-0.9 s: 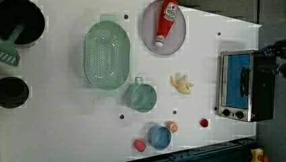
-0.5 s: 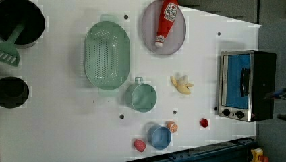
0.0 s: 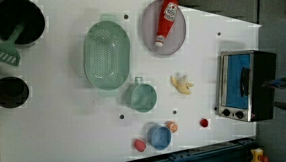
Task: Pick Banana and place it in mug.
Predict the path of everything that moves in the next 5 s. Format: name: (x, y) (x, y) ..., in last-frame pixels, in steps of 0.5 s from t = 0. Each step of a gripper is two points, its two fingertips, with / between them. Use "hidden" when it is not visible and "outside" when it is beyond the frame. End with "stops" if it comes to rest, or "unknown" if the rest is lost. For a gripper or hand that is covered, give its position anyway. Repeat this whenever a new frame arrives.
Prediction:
peeled toy banana: (182, 85) (182, 85) (182, 85) (182, 86) (184, 93) (188, 88) (196, 93) (199, 99) (201, 104) (199, 107) (175, 102)
robot gripper: (262, 85)/(271, 104) (202, 92)/(214, 107) (194, 86)/(208, 94) (185, 84)/(197, 89) (175, 91)/(182, 94) (182, 85)/(188, 88) (190, 91)/(196, 93) (191, 95)/(198, 98) (193, 99)/(199, 103) (190, 103)/(198, 107) (172, 102)/(182, 108)

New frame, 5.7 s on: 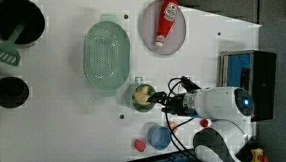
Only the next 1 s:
robot gripper: (147, 100)/(161, 110) (163, 92)/(179, 104) (213, 79)/(224, 96)

